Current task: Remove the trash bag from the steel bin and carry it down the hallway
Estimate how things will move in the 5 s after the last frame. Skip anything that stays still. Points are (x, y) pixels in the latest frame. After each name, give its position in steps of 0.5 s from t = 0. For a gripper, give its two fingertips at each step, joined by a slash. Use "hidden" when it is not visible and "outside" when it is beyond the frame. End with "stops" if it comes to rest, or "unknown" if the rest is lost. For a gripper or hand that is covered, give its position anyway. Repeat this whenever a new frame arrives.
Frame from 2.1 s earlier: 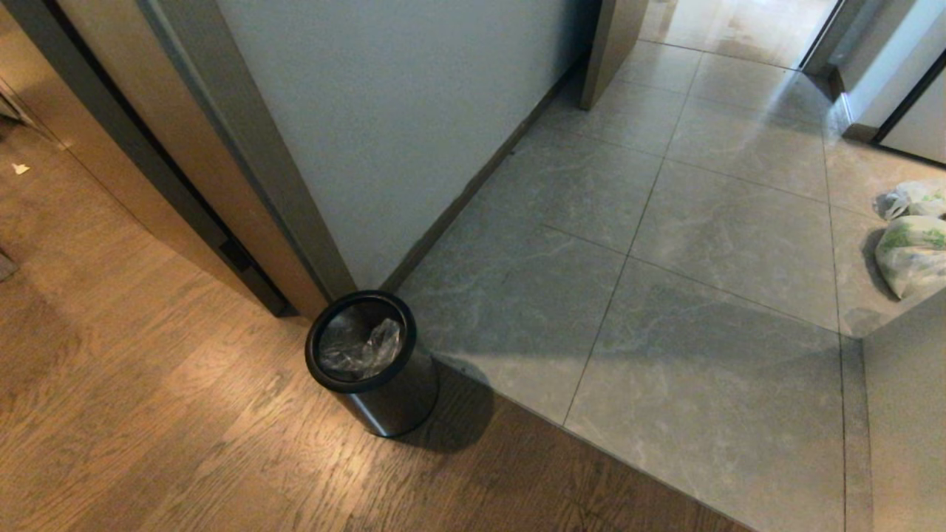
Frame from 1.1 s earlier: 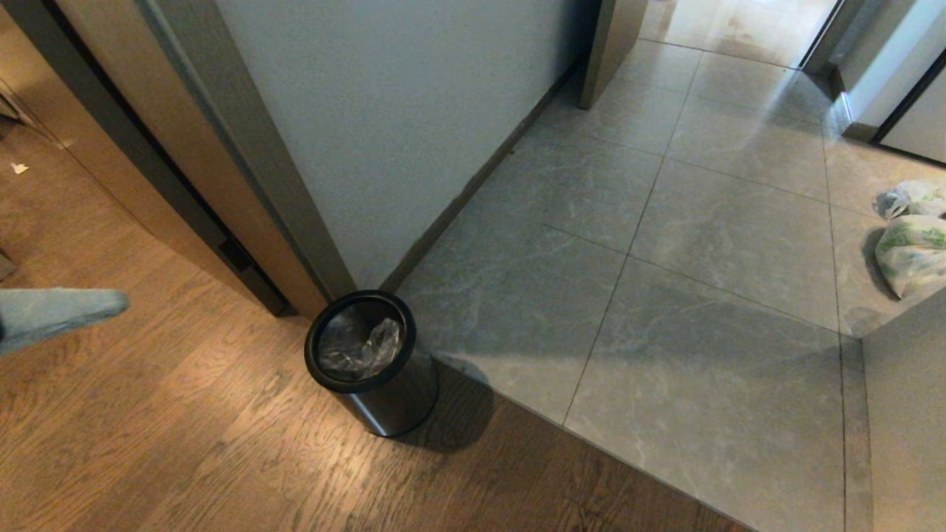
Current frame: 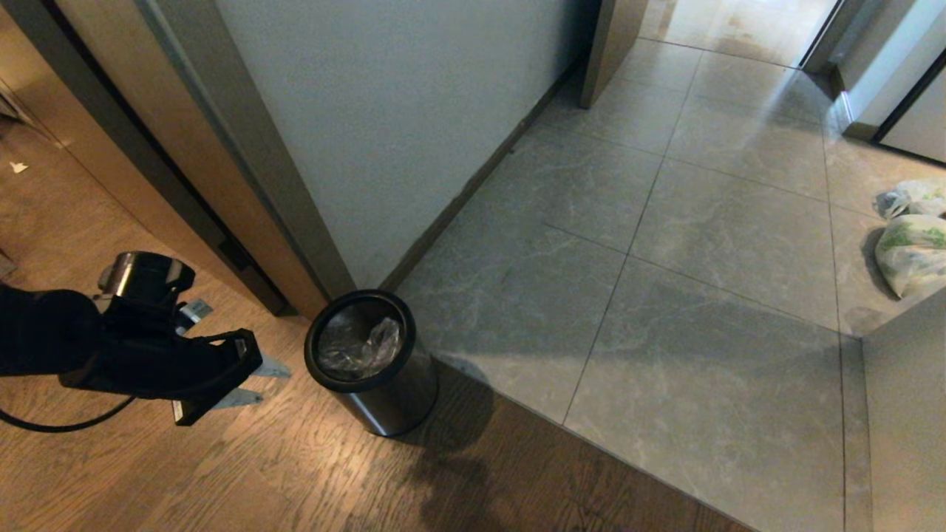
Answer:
robot's left gripper: (260, 391)/(288, 369) (242, 398)/(290, 370) (261, 387)/(310, 358) (267, 380)/(318, 350) (280, 380)/(330, 350) (291, 380)/(340, 352) (294, 375)/(342, 347) (302, 372)/(335, 353) (313, 366)/(327, 358) (314, 352)/(328, 344) (317, 331)/(322, 328)

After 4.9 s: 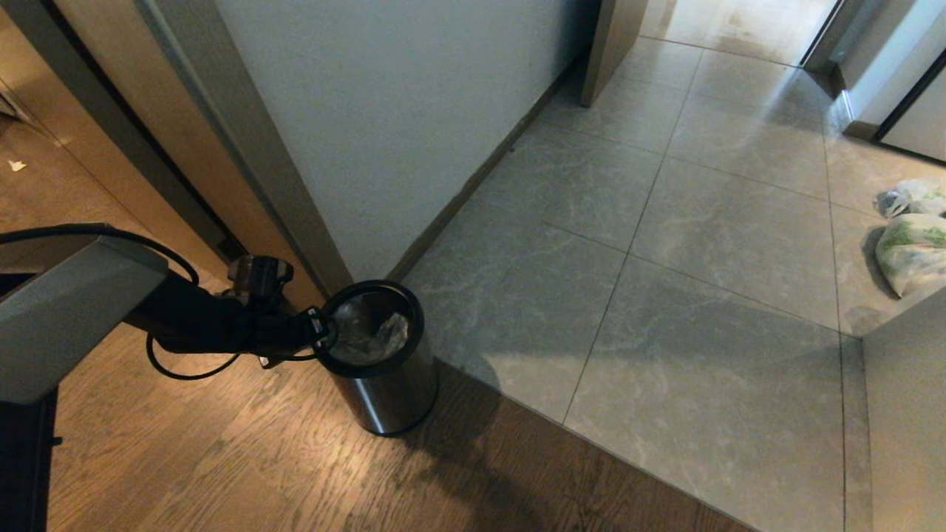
robot's left gripper: (315, 335)/(326, 329) (312, 331)/(314, 329) (296, 352)/(323, 338) (287, 367)/(332, 345) (283, 378)/(335, 355) (291, 377)/(343, 354) (306, 370)/(339, 355) (316, 364)/(328, 358) (312, 355)/(325, 350) (309, 348)/(322, 343) (301, 336)/(315, 330)

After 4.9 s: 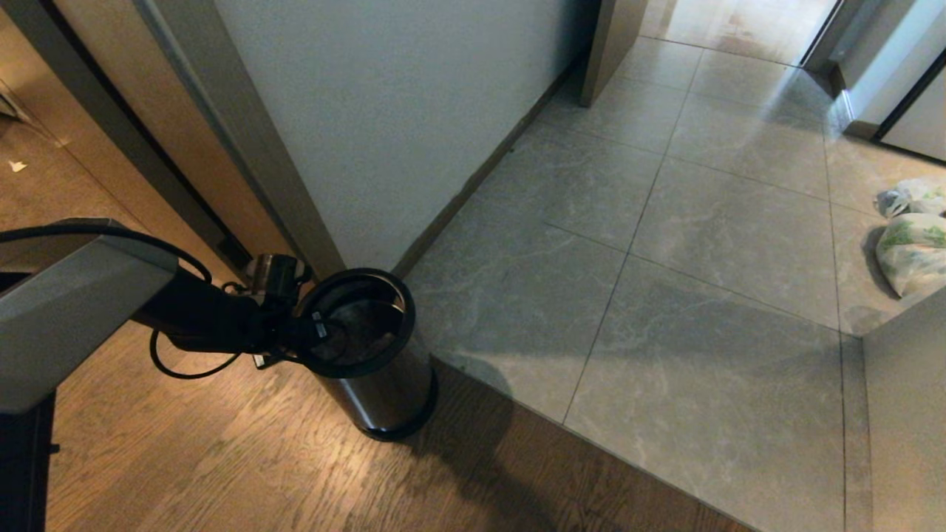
steel bin outer shell with black rim: (365, 349) (360, 342) (354, 332) (347, 320) (338, 310) (325, 297) (306, 279) (261, 285) (216, 292) (175, 304) (167, 316)
robot's left gripper: (303, 336)/(317, 331) (292, 329)/(306, 323) (280, 318)/(295, 312) (264, 297)/(281, 291) (254, 286)/(272, 281) (233, 270)/(253, 264) (201, 252)/(224, 246) (158, 242)/(184, 236) (96, 258)/(123, 250) (51, 267)/(79, 258) (34, 280)/(61, 270)

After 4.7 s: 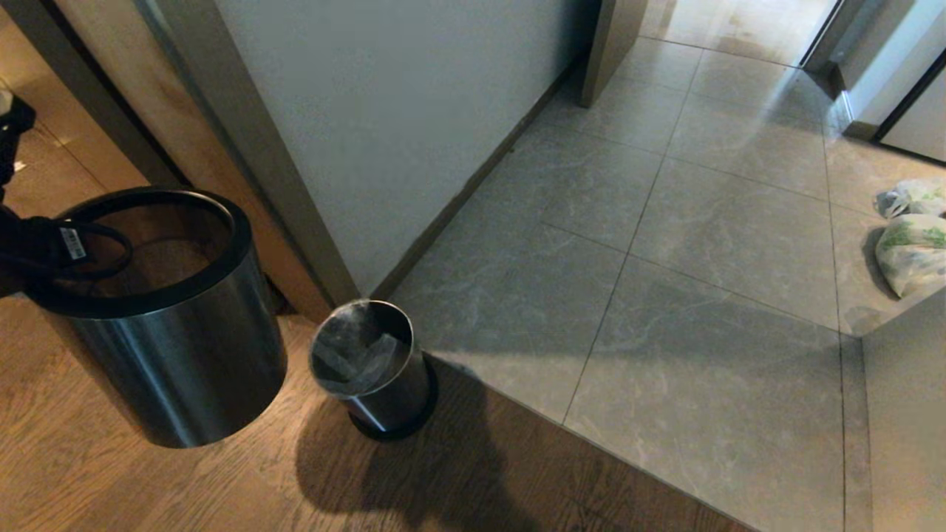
steel bin outer shell with black rim: (160, 312) (174, 319) (188, 321) (204, 324) (221, 336) (235, 352) (247, 363) (252, 367) stops
robot's left gripper: (29, 278)/(58, 269) (49, 291)/(74, 281) (74, 307)/(95, 298) (112, 320)/(129, 311) (144, 344)/(158, 334) (166, 356)/(179, 346) (178, 367)/(190, 357) (174, 375)/(202, 350) (171, 349)/(205, 320) (222, 317)/(224, 316) (256, 323)/(258, 322)

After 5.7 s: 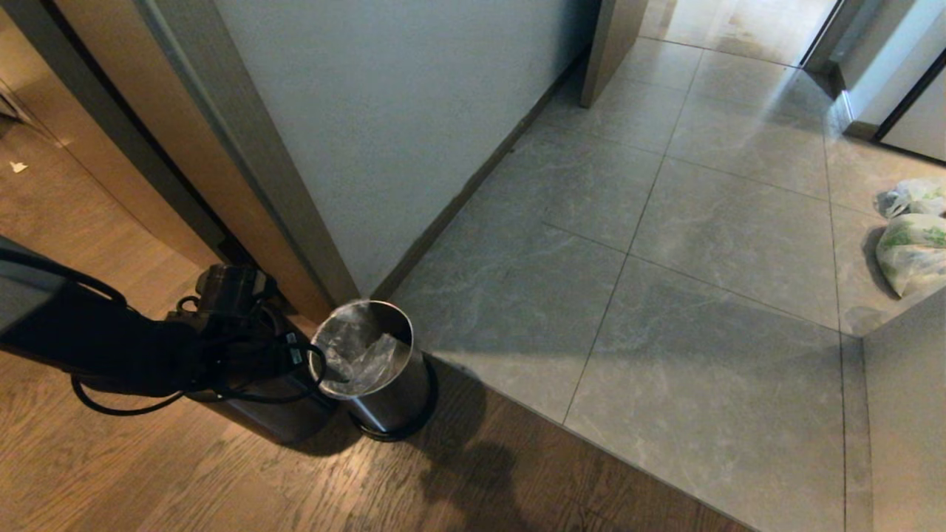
robot's left gripper: (284, 359)/(287, 358) (307, 363)/(309, 362) (319, 361)/(321, 361) (315, 368)/(334, 362) (313, 376)/(358, 362) (325, 379)/(380, 367) (327, 377)/(386, 366) (331, 366)/(390, 357) stops

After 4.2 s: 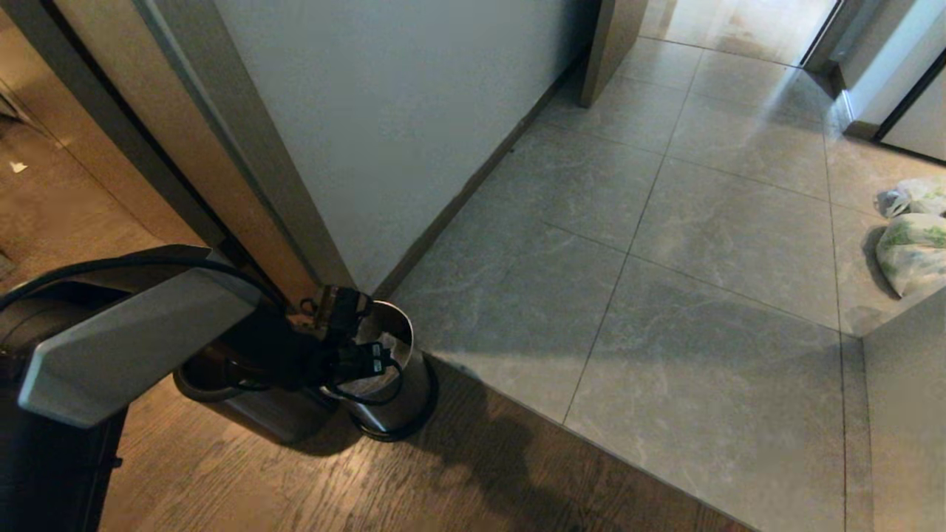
robot's left gripper: (338, 362)/(395, 354) (340, 366)/(396, 360) (336, 363)/(392, 356) (329, 360)/(384, 357) (327, 366)/(382, 362) (330, 369)/(384, 365) (349, 367)/(380, 365) (362, 362)/(364, 362) (362, 338)/(364, 338) (364, 312)/(366, 312) (371, 291)/(373, 291)

